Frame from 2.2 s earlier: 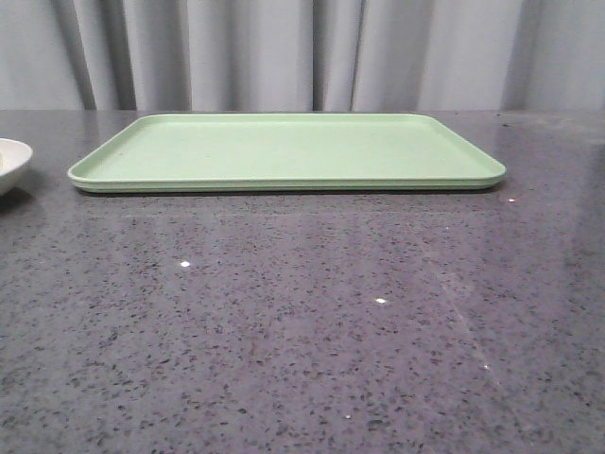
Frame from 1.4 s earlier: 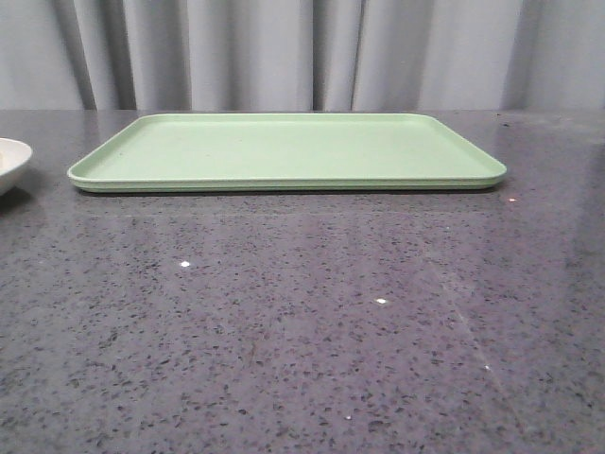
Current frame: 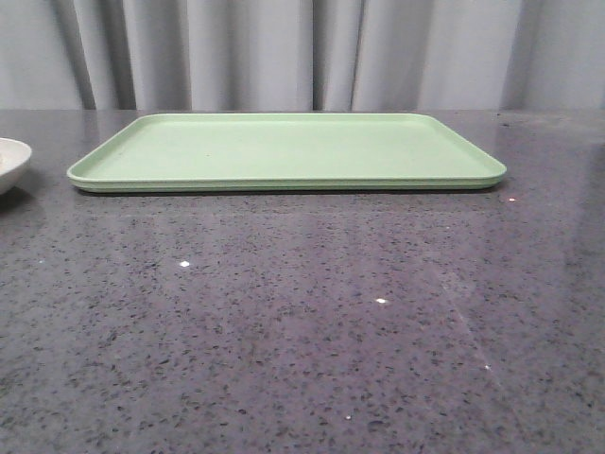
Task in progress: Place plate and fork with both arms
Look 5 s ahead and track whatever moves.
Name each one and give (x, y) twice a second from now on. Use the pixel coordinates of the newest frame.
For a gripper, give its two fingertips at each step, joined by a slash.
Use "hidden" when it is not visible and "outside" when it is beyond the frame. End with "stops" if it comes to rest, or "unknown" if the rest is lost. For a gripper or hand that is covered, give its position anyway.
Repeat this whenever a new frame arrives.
pale pink plate: (11, 164) (11, 164) (11, 164) (11, 164) (11, 164) (11, 164) (11, 164) (11, 163) (13, 162) (15, 137) (15, 98)

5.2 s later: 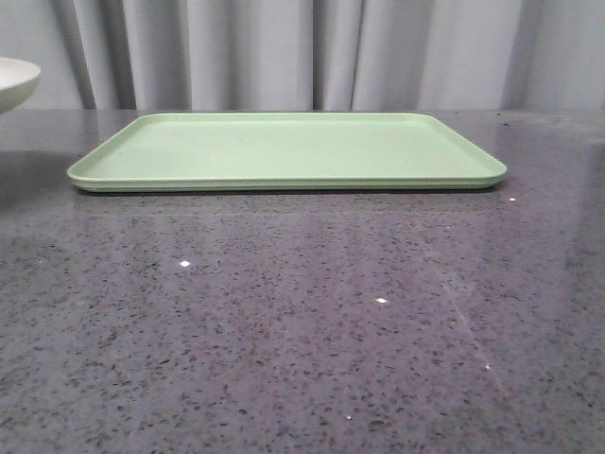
pale pink plate: (15, 82) (40, 39) (111, 34) (218, 49) (295, 81) (296, 111) (298, 132) (299, 141) stops
yellow fork: hidden (61, 24) (167, 18) (267, 38) (328, 77) (326, 107) (327, 128) (327, 138) stops
light blue spoon: hidden (13, 27) (121, 24) (224, 43) (288, 78) (287, 107) (289, 128) (290, 137) stops
robot's left gripper: outside outside outside/(1, 54) (145, 74)/(148, 72) (221, 99)/(224, 97) (219, 124)/(221, 123) (227, 143)/(229, 142) (225, 149)/(228, 148) (224, 150)/(226, 149) (210, 158)/(240, 140) (200, 151)/(242, 127)

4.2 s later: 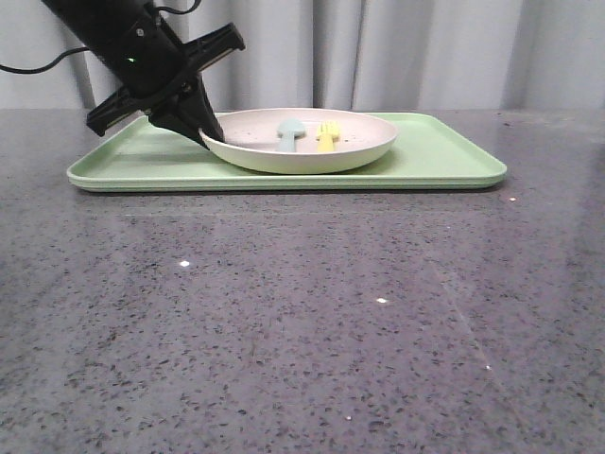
robot's left gripper: (223, 151)/(227, 149) (206, 157)/(246, 133) (187, 124)/(232, 101) (33, 11)/outside outside outside stops
robot's right gripper: outside outside outside outside outside outside outside outside outside (317, 65)/(374, 67) (325, 126)/(379, 124)

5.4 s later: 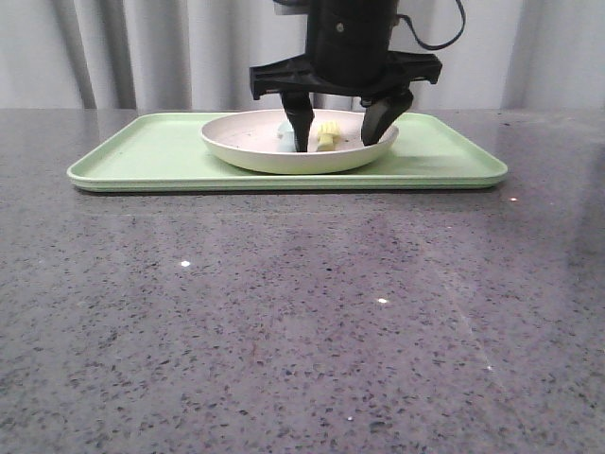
yellow fork: (327, 139) (327, 139) (324, 141) (323, 125) (348, 85) (414, 52) (436, 147) stops
robot's right gripper: (326, 163)/(379, 159) (331, 167)/(374, 163) (339, 168)/(359, 167) (339, 165)/(359, 164) (347, 97)/(366, 97) (430, 70)/(449, 70) (455, 143)/(466, 142) (454, 129)/(466, 129) (507, 59)/(520, 57) outside outside

